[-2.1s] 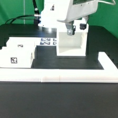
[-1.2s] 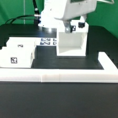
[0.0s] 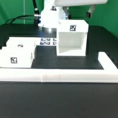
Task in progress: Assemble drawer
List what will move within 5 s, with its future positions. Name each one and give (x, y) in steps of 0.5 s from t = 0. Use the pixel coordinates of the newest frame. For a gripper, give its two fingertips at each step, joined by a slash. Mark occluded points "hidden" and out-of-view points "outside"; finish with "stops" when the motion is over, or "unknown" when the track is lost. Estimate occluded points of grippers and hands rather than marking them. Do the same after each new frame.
white drawer housing: (72, 38) (72, 38) (72, 38) (72, 38) (72, 38) (71, 38) (70, 40) (70, 47) (73, 50) (73, 49) (75, 49)
gripper: (70, 19)/(87, 18) (70, 19)/(87, 18) (75, 22)/(92, 21) (76, 26)/(92, 25) (80, 27)/(86, 27) (83, 27)/(84, 27) (82, 28)/(83, 28) (83, 33)/(84, 33) (89, 38)/(91, 38) (91, 37)/(92, 37) (86, 39)/(88, 39)

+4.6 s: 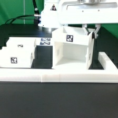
white drawer housing: (73, 49) (75, 48) (78, 48) (84, 47) (89, 49) (92, 52) (93, 53) stops
gripper: (91, 38)/(92, 38) (86, 39)/(87, 39) (88, 38)/(90, 38) (93, 39)/(93, 39) (96, 41)/(97, 41) (99, 45)/(100, 45) (100, 46)/(101, 46) (98, 43)/(106, 48) (95, 40)/(107, 44) (88, 29)/(103, 31) (78, 29)/(100, 29)

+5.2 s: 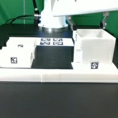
white drawer with knob: (16, 57) (16, 57) (16, 57) (16, 57) (16, 57) (16, 57) (16, 57) (16, 57) (16, 56) (19, 55) (21, 54)
gripper: (77, 30)/(100, 28) (56, 27)/(78, 24) (41, 31)/(63, 28) (28, 40)/(48, 38) (25, 45)/(45, 44) (21, 52)/(40, 51) (22, 58)/(40, 57) (24, 58)/(39, 58) (31, 58)/(32, 58) (31, 58)/(32, 58) (34, 53)/(35, 53)

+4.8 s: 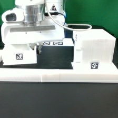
white drawer with knob: (20, 54) (21, 54) (27, 55) (37, 57) (46, 58) (52, 60) (55, 60) (57, 61) (58, 61) (62, 63) (62, 63)
gripper: (34, 54)/(36, 54) (34, 53)/(35, 53) (41, 54)/(42, 54) (41, 55)/(42, 54) (42, 55)/(42, 55) (45, 57)/(45, 57) (47, 58)/(47, 57) (51, 58)/(51, 58) (50, 58)/(50, 58) (54, 60)/(54, 60) (55, 60)/(55, 60)

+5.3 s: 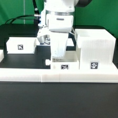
white drawer with knob: (64, 63) (63, 63) (64, 63) (66, 63) (66, 63) (66, 63) (66, 63) (66, 63) (66, 63) stops
gripper: (57, 61)/(57, 60) (56, 61)/(56, 60) (60, 61)/(60, 60) (59, 61)/(59, 60) (61, 61)/(61, 61) (60, 61)/(60, 60) (60, 61)/(60, 61) stops

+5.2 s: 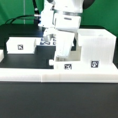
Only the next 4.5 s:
white drawer with knob: (67, 63) (67, 64) (67, 64) (67, 64) (67, 64) (67, 64) (70, 64) (77, 64) (83, 63) (89, 62)
gripper: (61, 61)/(61, 61) (62, 58)/(62, 54) (52, 49)/(53, 43) (44, 50)/(45, 44) (40, 59)/(37, 51) (35, 62)/(33, 53) (47, 63)/(42, 54) (55, 63)/(50, 54) (68, 64)/(62, 54) (72, 64)/(65, 55)

